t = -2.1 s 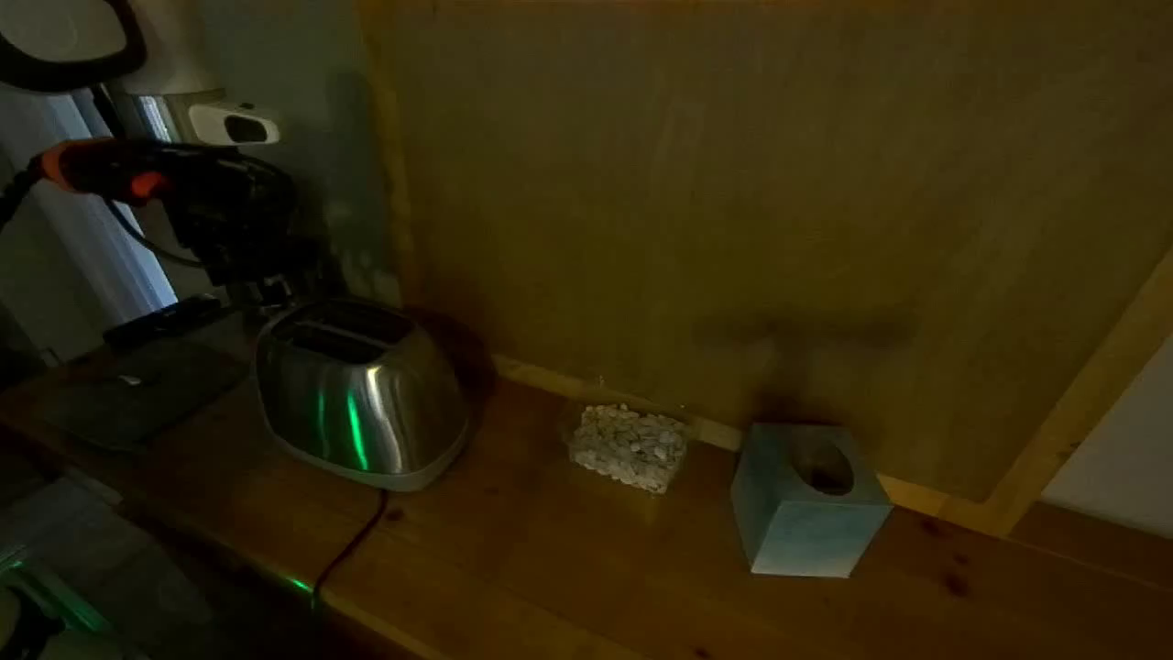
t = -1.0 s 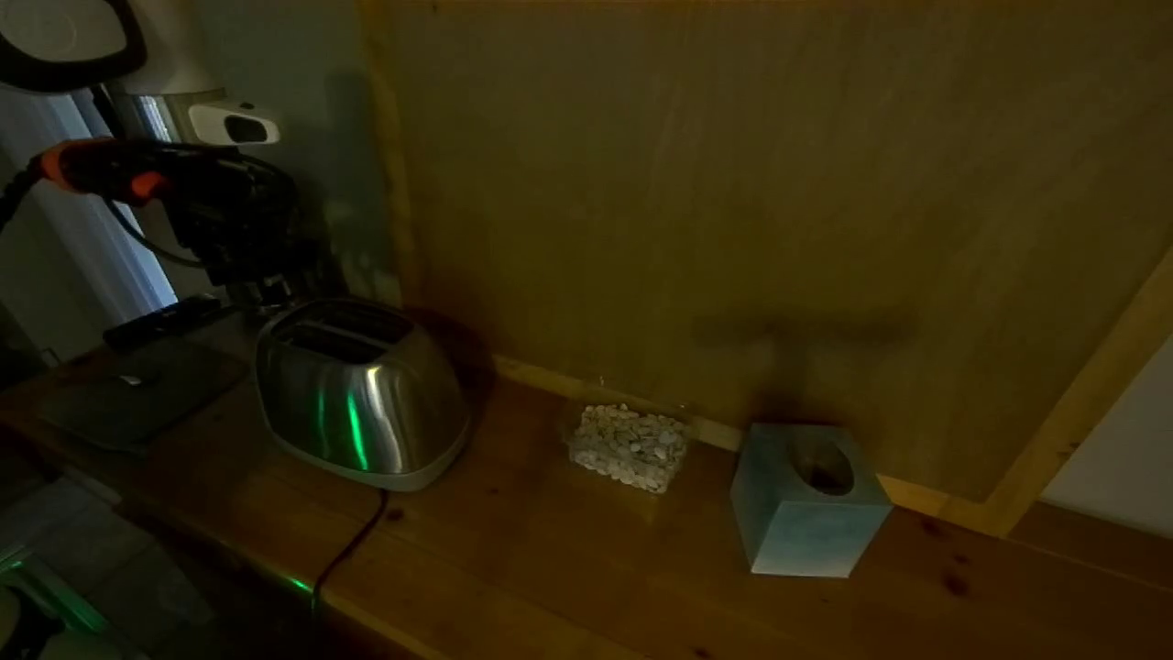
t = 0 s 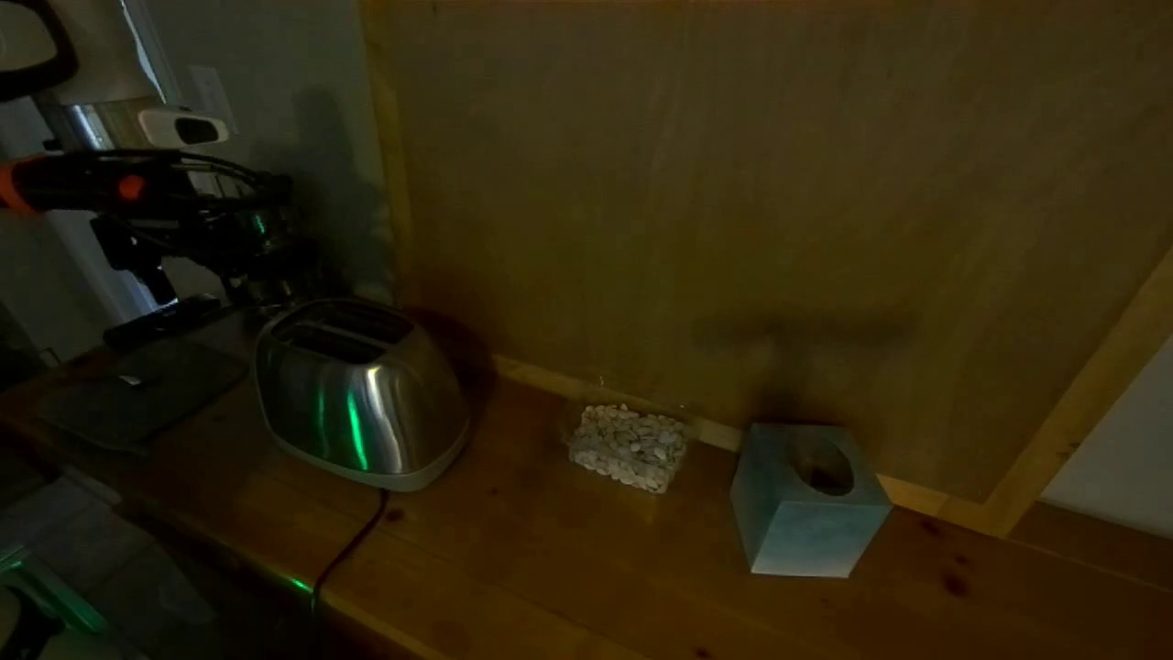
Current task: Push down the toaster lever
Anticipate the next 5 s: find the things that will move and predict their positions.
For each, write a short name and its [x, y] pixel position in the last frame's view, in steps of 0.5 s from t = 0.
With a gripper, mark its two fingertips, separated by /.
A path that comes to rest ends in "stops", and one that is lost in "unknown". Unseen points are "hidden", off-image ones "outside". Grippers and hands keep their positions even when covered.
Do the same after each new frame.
gripper: [242, 301]/[174, 299] [221, 304]/[147, 307] [187, 307]/[98, 319] [158, 286]/[69, 309] [162, 274]/[78, 299] [168, 268]/[84, 291] [168, 268]/[84, 291] [168, 268]/[85, 291] [179, 275]/[105, 302] [226, 296]/[180, 317] [245, 300]/[236, 305]

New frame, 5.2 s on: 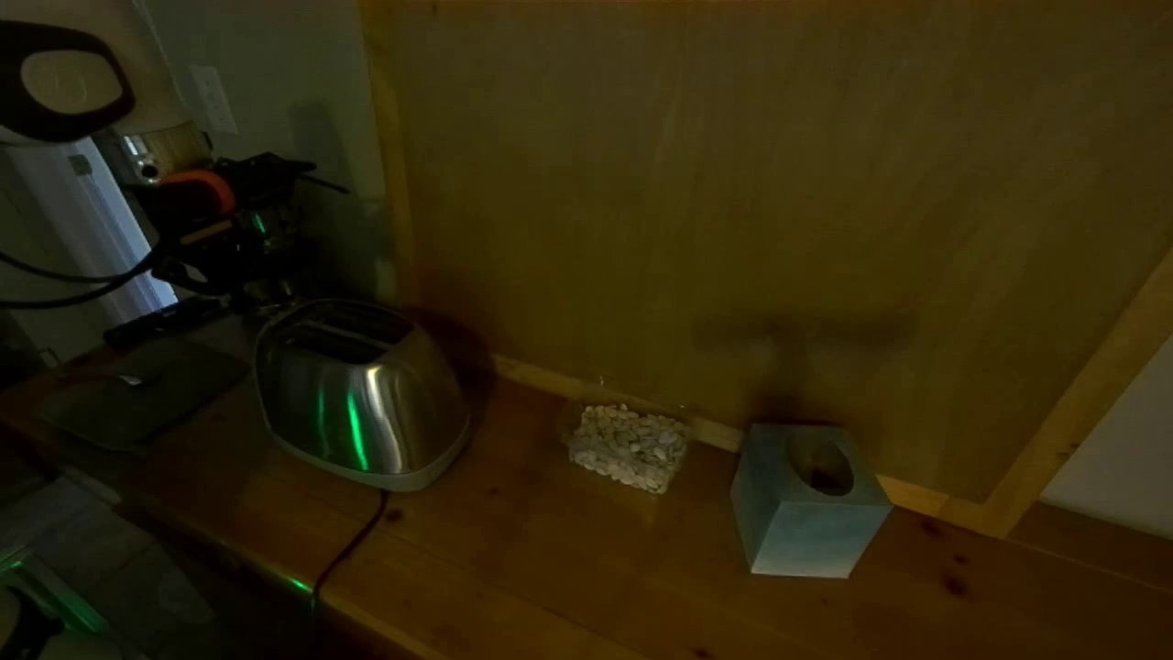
gripper: [245, 310]/[245, 310] [256, 320]/[256, 321] [262, 329]/[261, 329] [263, 332]/[262, 332] [267, 343]/[266, 344] [268, 346]/[267, 347] [269, 352]/[269, 352] [269, 353]/[269, 354] [269, 353]/[269, 354] [269, 353]/[269, 353] [270, 340]/[269, 340]

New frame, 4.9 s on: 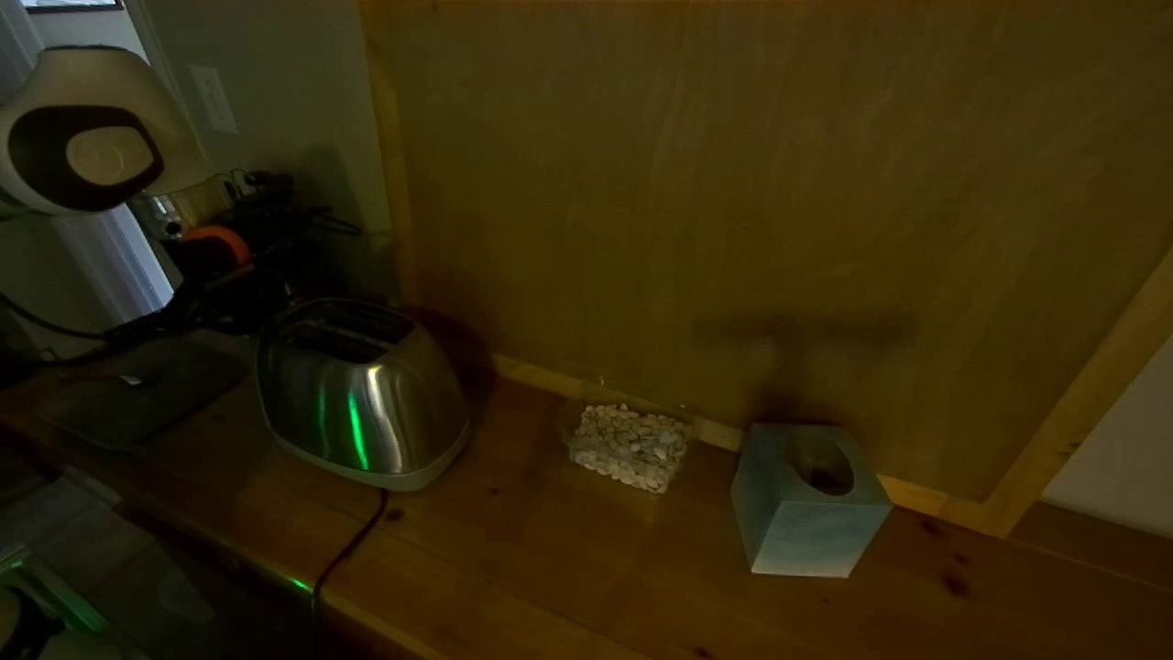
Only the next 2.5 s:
gripper: [269, 345]/[268, 345] [274, 307]/[272, 309] [282, 272]/[250, 293] [278, 228]/[214, 261] [264, 216]/[195, 243] [243, 210]/[174, 232]

